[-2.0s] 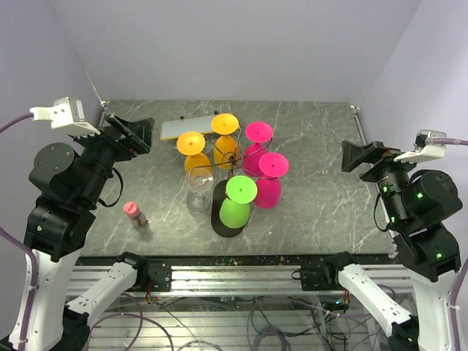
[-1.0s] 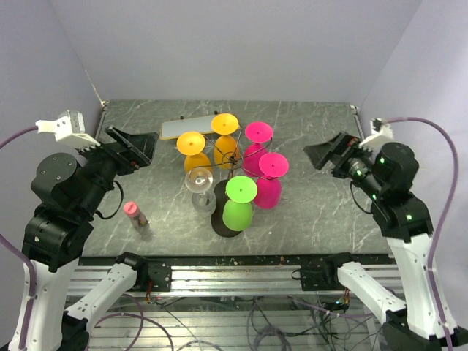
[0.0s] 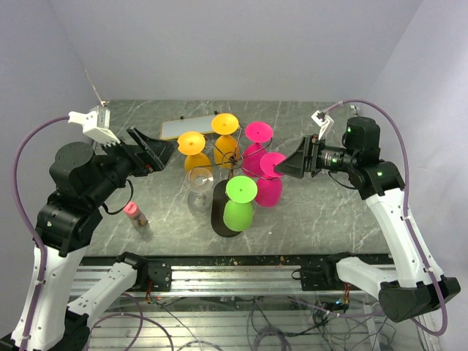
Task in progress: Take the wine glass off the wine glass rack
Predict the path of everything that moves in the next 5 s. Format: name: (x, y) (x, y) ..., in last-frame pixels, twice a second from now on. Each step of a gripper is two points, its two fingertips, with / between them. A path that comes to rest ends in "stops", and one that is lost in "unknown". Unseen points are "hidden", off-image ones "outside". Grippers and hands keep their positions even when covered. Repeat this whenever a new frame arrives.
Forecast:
pink wine glass: (271, 182) (268, 182) (274, 180) (280, 182) (273, 188) (266, 183) (273, 171) (309, 146) (296, 90) (258, 100) (250, 105)
robot's left gripper: (156, 147)/(176, 142) (155, 147)/(176, 143) (155, 148)/(176, 144) (155, 148)/(176, 144) (155, 148)/(175, 145) (154, 148)/(175, 145) (154, 148)/(175, 145) (173, 137)/(190, 134) (208, 105)/(209, 102) (215, 107)/(207, 104) (227, 115)/(216, 113)
robot's right gripper: (275, 168)/(283, 165) (277, 161)/(281, 162) (281, 159)/(282, 160) (283, 162)/(284, 163) (278, 167)/(279, 168) (271, 161)/(271, 162) (274, 147)/(274, 147) (315, 132)/(316, 132) (324, 80)/(323, 80) (306, 86)/(305, 86) (296, 88)/(295, 89)

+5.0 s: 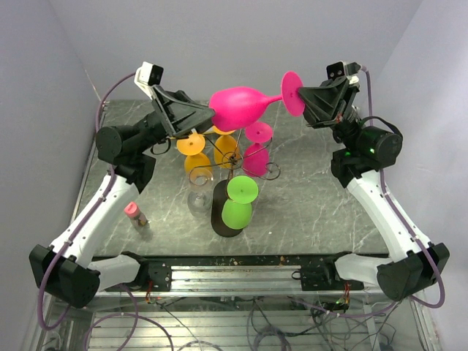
pink wine glass: (251, 104) (238, 114) (200, 92) (144, 106) (126, 140) (134, 157) (132, 162) stops
robot's left gripper: (226, 113)/(214, 112) (218, 121)/(218, 121) (192, 100)/(192, 100) (148, 95)/(148, 95) (136, 134)/(136, 134) (144, 148)/(144, 148) (138, 158)/(142, 157) (123, 147)/(147, 142) (148, 139)/(173, 134) (146, 142)/(172, 137) (147, 137)/(172, 133)
robot's right gripper: (297, 89)/(296, 89) (293, 93)/(284, 97) (329, 97)/(335, 114) (330, 128)/(358, 141) (305, 126)/(334, 131) (299, 114)/(323, 119) (290, 114)/(311, 118) (292, 114)/(314, 116) (270, 130)/(281, 130) (257, 129)/(272, 130) (257, 132)/(270, 132)

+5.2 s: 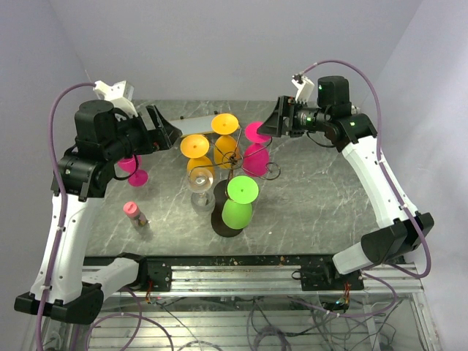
pink wine glass: (257, 151) (260, 149) (264, 146) (268, 143) (270, 150) (273, 155) (280, 155) (275, 159) (264, 155) (260, 146) (279, 130)
orange wine glass: (226, 143) (226, 143) (226, 143) (226, 143) (229, 144) (233, 144) (238, 145) stops
robot's left gripper: (156, 136)/(180, 132) (166, 130)/(188, 128) (169, 130)/(190, 128) (168, 127)/(189, 124) (168, 127)/(189, 124) (168, 126)/(189, 123) (169, 127)/(189, 124) (170, 127)/(190, 123) (170, 127)/(190, 123) (169, 128)/(188, 125) (161, 124)/(184, 121)
robot's right gripper: (258, 131)/(271, 131) (259, 129)/(268, 129) (263, 125)/(266, 125) (266, 125)/(267, 125) (270, 128)/(271, 128) (272, 134)/(272, 134) (284, 132)/(285, 132) (275, 139)/(276, 139) (265, 133)/(265, 133) (261, 125)/(262, 125) (287, 108)/(287, 108)

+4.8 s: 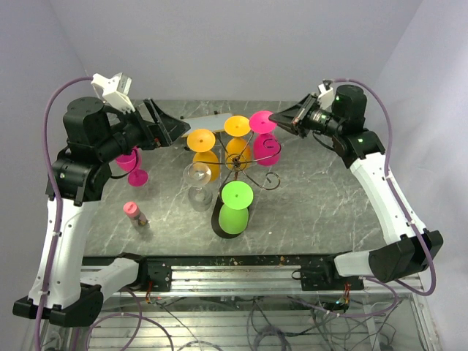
pink wine glass: (265, 140) (299, 115) (272, 93) (239, 81) (226, 90) (212, 98) (166, 110) (146, 129) (147, 157) (150, 176) (156, 178)
robot's left gripper: (168, 129)/(188, 125) (163, 117)/(185, 114) (173, 112)/(192, 108) (191, 103)/(199, 97) (197, 105)/(194, 103) (188, 108)/(188, 108) (150, 124)/(150, 124) (116, 136)/(116, 136) (150, 158)/(150, 158) (162, 172)/(162, 172) (165, 173)/(167, 172)
robot's right gripper: (271, 117)/(271, 118) (303, 93)/(304, 93) (296, 72)/(297, 73) (267, 63)/(267, 64) (268, 66)/(267, 66) (256, 73)/(256, 73) (262, 70)/(244, 78) (281, 68)/(292, 74) (291, 87)/(314, 91) (286, 101)/(310, 101) (285, 106)/(309, 104)

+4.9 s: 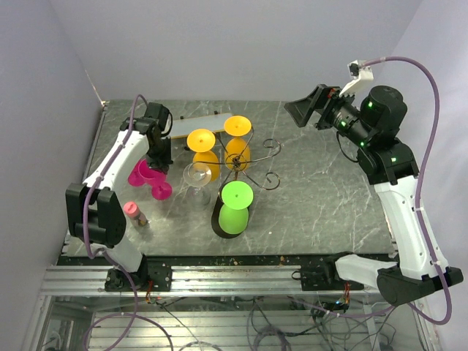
orange wine glass: (238, 145) (238, 145) (238, 145) (238, 145) (238, 145) (238, 145) (242, 143) (246, 142) (252, 137) (253, 139) (252, 143)
robot's left gripper: (166, 173)/(166, 173) (157, 168)/(170, 167) (130, 143)/(155, 138) (140, 157)/(163, 152) (138, 167)/(160, 162) (141, 167)/(163, 161) (143, 165)/(164, 159) (145, 165)/(166, 160) (146, 164)/(166, 159) (146, 163)/(167, 157) (146, 161)/(167, 155)
robot's right gripper: (287, 104)/(310, 102) (280, 111)/(302, 108) (274, 140)/(291, 137) (270, 147)/(287, 149) (251, 120)/(270, 118) (233, 124)/(246, 121) (235, 122)/(242, 120) (239, 117)/(241, 117) (241, 118)/(242, 118) (255, 116)/(256, 117) (253, 116)/(254, 117)

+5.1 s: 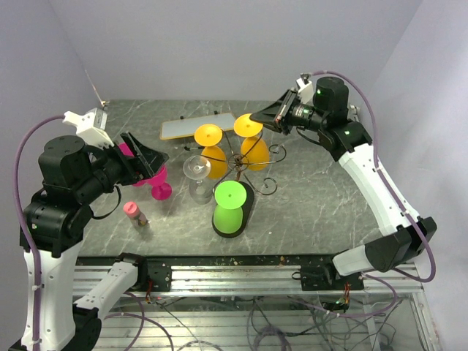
orange wine glass: (252, 144) (242, 141) (237, 120) (245, 84) (230, 86) (214, 90) (197, 95) (183, 83) (153, 87) (113, 130) (107, 190)
robot's left gripper: (146, 160)/(167, 154) (148, 156)/(168, 150) (145, 155)/(165, 148) (166, 123)/(180, 114) (185, 103)/(184, 96) (194, 104)/(183, 103) (184, 108)/(184, 108) (177, 88)/(177, 88) (145, 83)/(145, 83) (101, 132)/(101, 132) (115, 183)/(115, 183)
robot's right gripper: (250, 117)/(251, 118) (241, 113)/(241, 113) (241, 91)/(241, 92) (258, 52)/(258, 53) (266, 44)/(265, 44) (241, 58)/(240, 59) (243, 54)/(239, 63) (276, 70)/(281, 83) (291, 91)/(309, 97) (280, 112)/(306, 108) (267, 155)/(295, 131)

